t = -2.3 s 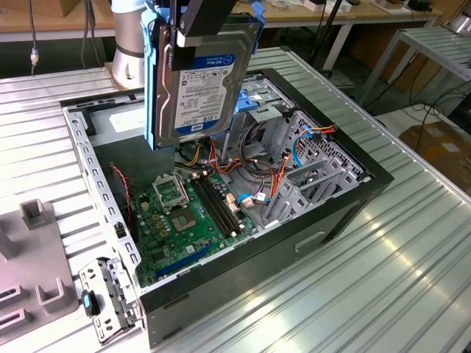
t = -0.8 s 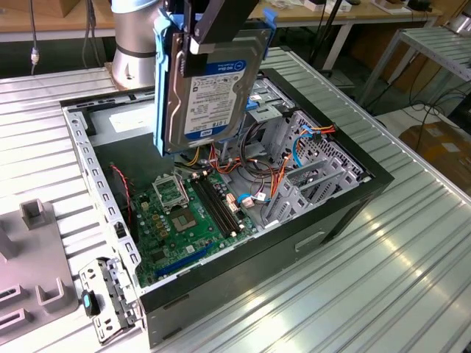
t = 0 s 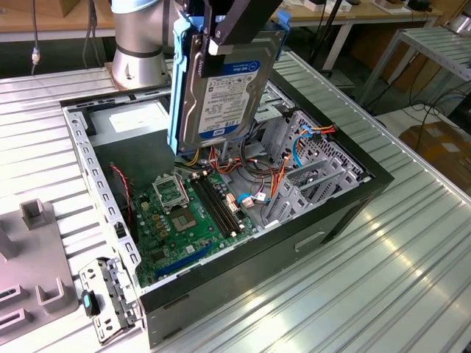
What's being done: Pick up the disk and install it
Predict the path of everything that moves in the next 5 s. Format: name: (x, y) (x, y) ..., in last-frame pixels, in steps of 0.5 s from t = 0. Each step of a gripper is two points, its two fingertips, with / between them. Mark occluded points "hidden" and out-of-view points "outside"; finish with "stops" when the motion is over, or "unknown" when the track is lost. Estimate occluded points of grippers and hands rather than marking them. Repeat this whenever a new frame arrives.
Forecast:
hard disk in blue caddy: (223, 88) (229, 88) (234, 89) (239, 90) (244, 92) (248, 94) (252, 95) (256, 97) (258, 97) (261, 99) (264, 102)
gripper: (198, 58)/(211, 75) (205, 58)/(218, 75) (209, 59)/(223, 75) (215, 59)/(228, 76) (220, 61)/(233, 77) (225, 63)/(239, 79) (230, 65)/(245, 81) (234, 66)/(248, 83) (234, 66)/(249, 83) (236, 68)/(251, 85) (240, 72)/(255, 89)

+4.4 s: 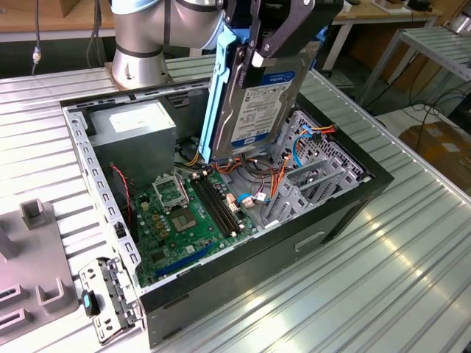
hard disk in blue caddy: (260, 99) (263, 102) (268, 105) (274, 107) (280, 109) (285, 111) (288, 112) (288, 112) (289, 112) (292, 112) (296, 113)
gripper: (236, 68)/(250, 84) (239, 71)/(254, 88) (247, 74)/(262, 91) (254, 77)/(269, 93) (261, 79)/(276, 95) (266, 81)/(282, 97) (269, 82)/(285, 98) (270, 82)/(285, 98) (270, 82)/(285, 98) (271, 83)/(286, 99) (274, 85)/(290, 101)

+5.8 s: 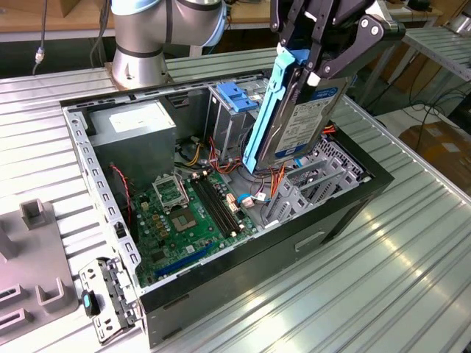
hard disk in blue caddy: (301, 113) (306, 112) (311, 111) (312, 110) (313, 110) (313, 112) (314, 114) stops
gripper: (283, 84)/(299, 100) (291, 83)/(307, 99) (296, 82)/(312, 97) (298, 82)/(314, 97) (298, 82)/(314, 97) (298, 82)/(314, 97) (300, 83)/(316, 98) (303, 88)/(318, 103) stops

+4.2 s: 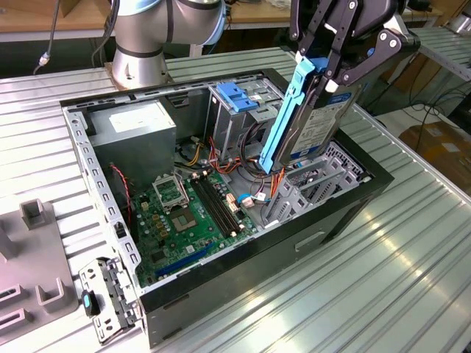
hard disk in blue caddy: (314, 117) (314, 117) (316, 117) (318, 118) (319, 121) (321, 124) (324, 126) (327, 126) (330, 127) (334, 128) (335, 130)
gripper: (302, 89)/(318, 104) (302, 89)/(318, 104) (305, 89)/(320, 104) (307, 91)/(322, 106) (308, 94)/(323, 108) (310, 99)/(326, 113) (314, 101)/(330, 115) (319, 102)/(334, 116) (323, 103)/(338, 117) (327, 104)/(342, 117) (330, 104)/(345, 117)

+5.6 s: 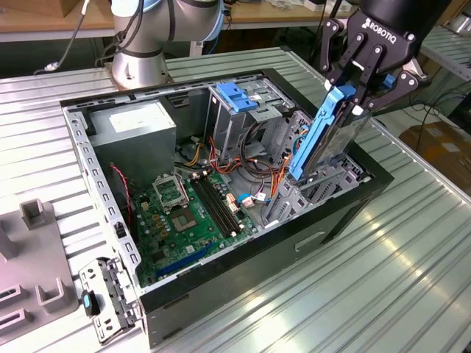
hard disk in blue caddy: (334, 133) (333, 135) (333, 137) (332, 139) (331, 141) (330, 142) (329, 144) (329, 145) (327, 146) stops
gripper: (329, 108)/(344, 121) (329, 112)/(343, 125) (329, 114)/(343, 127) (328, 117)/(342, 129) (327, 118)/(341, 131) (326, 120)/(340, 132) (325, 122)/(338, 135) (324, 124)/(337, 137) (323, 126)/(336, 139) stops

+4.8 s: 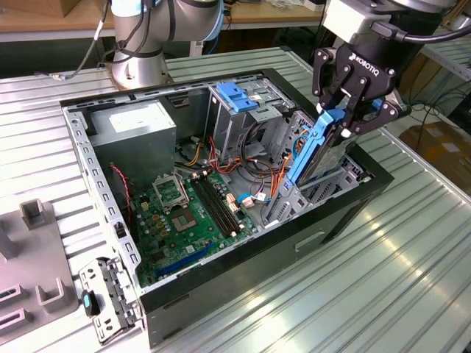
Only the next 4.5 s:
hard disk in blue caddy: (326, 149) (325, 151) (324, 153) (323, 155) (315, 168) (305, 184) (301, 190) stops
gripper: (321, 129)/(334, 141) (321, 129)/(334, 142) (320, 131)/(333, 144) (319, 136)/(331, 148) (318, 138)/(330, 150) (317, 137)/(331, 151) (316, 137)/(331, 153) (316, 147)/(324, 155) (321, 153)/(321, 154) (321, 154)/(322, 154)

